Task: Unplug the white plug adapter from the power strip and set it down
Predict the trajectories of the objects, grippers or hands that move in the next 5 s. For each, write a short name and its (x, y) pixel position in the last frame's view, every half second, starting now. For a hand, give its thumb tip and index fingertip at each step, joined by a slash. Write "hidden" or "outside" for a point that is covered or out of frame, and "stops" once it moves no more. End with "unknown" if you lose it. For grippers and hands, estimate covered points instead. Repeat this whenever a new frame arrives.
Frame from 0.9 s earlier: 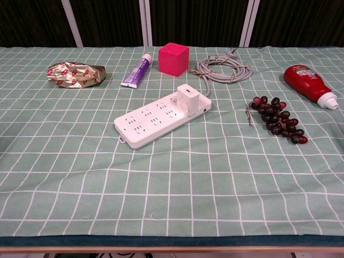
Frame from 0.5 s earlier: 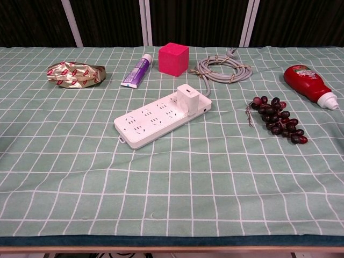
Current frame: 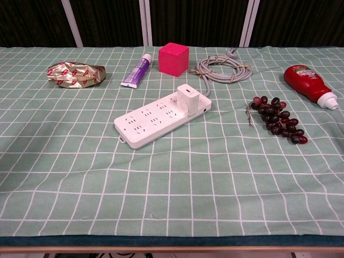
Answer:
left robot hand: outside (16, 90)/(40, 52) (85, 121)/(116, 92) (110, 135)/(135, 118) (121, 145)/(144, 128) (124, 147)/(148, 128) stops
right robot hand: outside outside outside (298, 95)/(270, 29) (266, 104)/(235, 46) (231, 112)/(193, 59) (213, 110)/(182, 76) (202, 118)/(177, 90) (199, 119)/(179, 96) (196, 117)/(180, 98) (195, 115)/(180, 96)

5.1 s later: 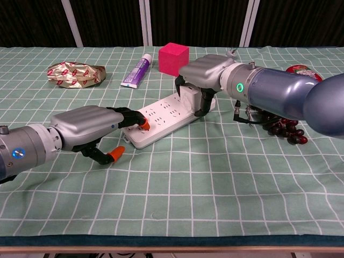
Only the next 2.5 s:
white plug adapter: (191, 98) (189, 94) (190, 72) (221, 54) (268, 109) (240, 104)
left robot hand: (124, 148)/(148, 129) (123, 148)/(148, 130) (119, 147)/(143, 129) (102, 73)/(123, 48) (15, 51)/(29, 2) outside
right robot hand: (195, 114)/(180, 95) (195, 110)/(179, 86) (194, 91)/(178, 64) (223, 75)/(210, 43) (283, 125)/(254, 82) (317, 131)/(288, 75)

